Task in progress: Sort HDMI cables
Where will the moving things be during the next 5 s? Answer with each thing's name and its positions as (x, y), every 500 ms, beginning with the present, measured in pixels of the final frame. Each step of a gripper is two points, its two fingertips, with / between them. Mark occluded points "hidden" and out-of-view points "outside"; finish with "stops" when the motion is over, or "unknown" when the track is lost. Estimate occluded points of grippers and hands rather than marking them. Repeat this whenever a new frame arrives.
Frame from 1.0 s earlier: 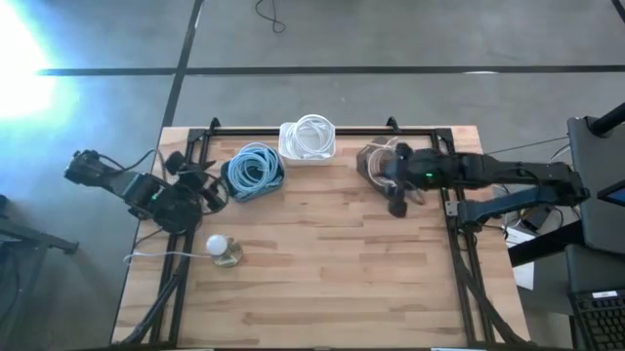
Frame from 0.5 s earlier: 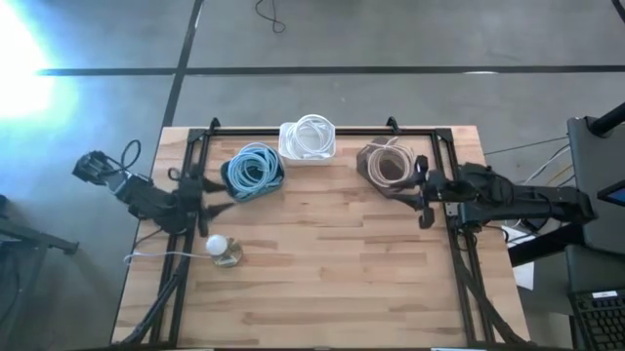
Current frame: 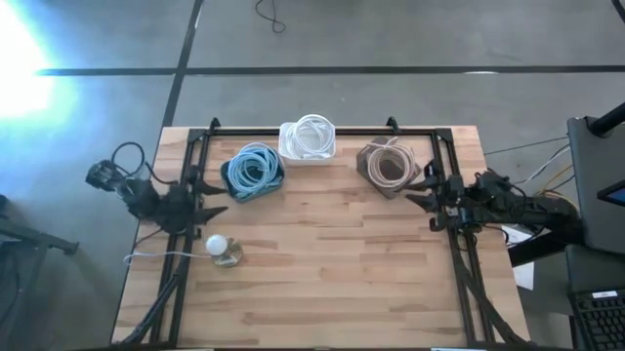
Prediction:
robot's left gripper: (235, 197)/(235, 211) (235, 197)/(236, 211) (241, 206)/(242, 219) stops

